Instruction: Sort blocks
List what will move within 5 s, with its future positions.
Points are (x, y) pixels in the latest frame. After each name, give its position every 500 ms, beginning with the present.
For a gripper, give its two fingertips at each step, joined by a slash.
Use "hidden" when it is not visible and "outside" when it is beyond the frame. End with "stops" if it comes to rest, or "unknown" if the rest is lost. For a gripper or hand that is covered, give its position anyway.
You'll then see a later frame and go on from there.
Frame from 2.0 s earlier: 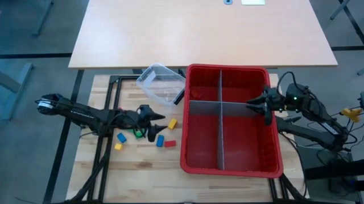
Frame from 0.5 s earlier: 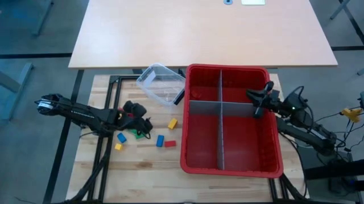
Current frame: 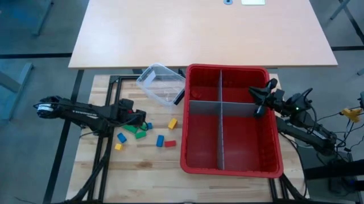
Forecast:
robot's left gripper: (129, 108)/(138, 110) (122, 111)/(132, 113) (124, 109)/(133, 111) (124, 111)/(124, 111) (124, 114)/(124, 114) (127, 112)/(127, 112) (131, 113)/(131, 113) (140, 119)/(140, 119) (140, 119)/(141, 120) (137, 114)/(141, 121) (136, 116)/(139, 123)

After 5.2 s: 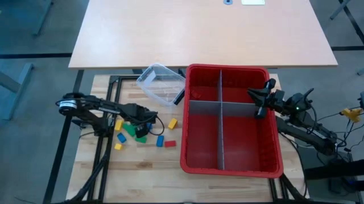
long red block: hidden hidden (151, 118) (151, 119) (151, 119) (152, 120) (152, 121) (151, 123) (149, 122) (158, 111) (168, 100)
robot's left gripper: (137, 119)/(140, 126) (144, 113)/(145, 121) (145, 108)/(145, 117) (144, 109)/(145, 118) (146, 111)/(147, 119) (145, 117)/(145, 125) (145, 124)/(146, 127) (144, 125)/(145, 129) (145, 124)/(146, 127) (156, 114)/(157, 117) (169, 97)/(170, 101)

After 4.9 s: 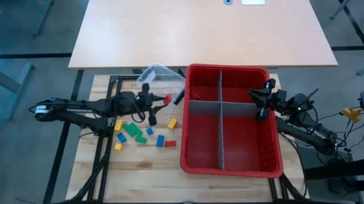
long red block: (168, 100) hidden hidden hidden (215, 93) stops
robot's left gripper: (167, 100)/(168, 104) (179, 88)/(180, 92) (198, 88)/(198, 91) (197, 82)/(199, 88) (186, 102)/(185, 110) (164, 128)/(163, 135) (166, 134)/(166, 142) (171, 138)/(170, 146) (171, 140)/(172, 149) (171, 143)/(171, 147) (168, 143)/(168, 147)

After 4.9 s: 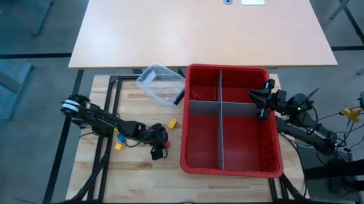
red block: (165, 145) (160, 134) (166, 110) (174, 97) (185, 87) (198, 80) (196, 95) stops
robot's left gripper: (168, 144)/(168, 147) (163, 132)/(164, 136) (168, 107)/(170, 111) (177, 93)/(178, 97) (193, 86)/(194, 91) (200, 79)/(201, 82) (197, 80)/(201, 90) (172, 111)/(172, 123) (147, 128)/(150, 138) (140, 133)/(141, 144) (143, 133)/(145, 144)

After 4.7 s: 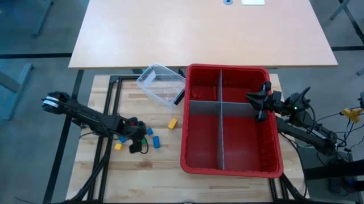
short green block: (141, 139) (141, 140) (142, 141) (145, 142) (149, 143) (160, 138) (171, 133) (181, 130) (188, 133) (195, 136) (198, 137)
robot's left gripper: (140, 134)/(141, 144) (144, 135)/(145, 145) (137, 136)/(139, 147) (141, 139)/(142, 145) (149, 143)/(149, 147) (160, 137)/(160, 141) (172, 132)/(172, 137) (185, 129)/(185, 134) (199, 131)/(199, 135) (196, 122)/(194, 136) (154, 113)/(157, 125)

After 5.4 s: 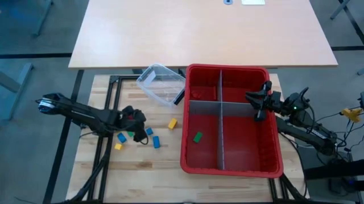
robot's left gripper: (141, 118)/(145, 128) (135, 122)/(142, 130) (136, 122)/(140, 131) (140, 124)/(143, 135) (138, 128)/(140, 139) (142, 131)/(144, 141) (136, 128)/(138, 138) (138, 130)/(138, 139) (142, 134)/(143, 137) (148, 130)/(149, 134) (163, 118)/(164, 122)

